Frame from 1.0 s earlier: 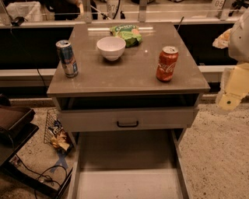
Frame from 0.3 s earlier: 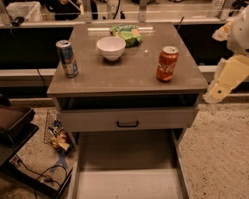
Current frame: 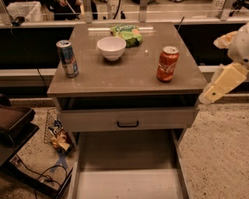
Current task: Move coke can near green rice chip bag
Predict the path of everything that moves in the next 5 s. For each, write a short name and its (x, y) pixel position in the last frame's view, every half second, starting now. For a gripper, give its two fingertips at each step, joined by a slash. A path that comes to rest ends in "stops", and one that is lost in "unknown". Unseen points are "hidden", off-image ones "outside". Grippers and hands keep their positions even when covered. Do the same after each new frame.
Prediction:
red coke can: (167, 64) (167, 64) (167, 64) (167, 64) (167, 64) (167, 64) (167, 63) (167, 62) (167, 62) (163, 48) (162, 33)
robot gripper: (202, 101)/(215, 43) (196, 101)/(216, 54) (191, 91)/(219, 51) (190, 90)/(218, 51) (179, 82)/(207, 50) (169, 74)/(194, 50) (165, 69)/(184, 52) (161, 65)/(175, 53) (159, 63)/(170, 54) (156, 49)/(167, 41) (156, 34)/(166, 26)

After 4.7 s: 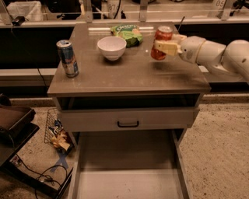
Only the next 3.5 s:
red coke can: (161, 43) (163, 27) (165, 11) (162, 20) (160, 29) (159, 29) stops
robot gripper: (155, 44)/(165, 36) (156, 29)/(166, 21) (157, 13)/(167, 7) (156, 20)/(164, 14) (153, 28)/(162, 23) (150, 30)/(162, 22) (146, 31)/(162, 22) (144, 32)/(162, 22)

